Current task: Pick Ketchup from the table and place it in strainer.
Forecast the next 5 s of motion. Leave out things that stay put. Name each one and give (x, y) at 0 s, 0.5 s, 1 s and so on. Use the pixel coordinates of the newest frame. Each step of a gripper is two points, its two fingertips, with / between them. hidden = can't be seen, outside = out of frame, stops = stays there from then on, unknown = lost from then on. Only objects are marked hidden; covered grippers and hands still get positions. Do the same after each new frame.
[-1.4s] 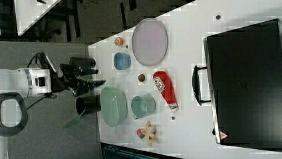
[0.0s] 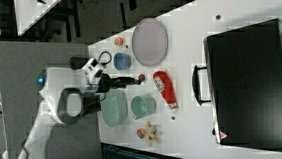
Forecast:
red plush ketchup bottle: (166, 90) (165, 90) (165, 91) (165, 91) (161, 95) (153, 100) (132, 104) (111, 108) (99, 110) (109, 108) (111, 108)
black robot gripper: (141, 82)/(133, 82) (150, 83)/(142, 83) (159, 84)/(150, 85) (168, 85)/(158, 86) (166, 89)/(156, 90) (160, 94)/(149, 94) (138, 99)/(128, 99) (117, 104)/(107, 105) (105, 109)/(96, 108) (115, 110)/(107, 109) (98, 103)/(90, 98)

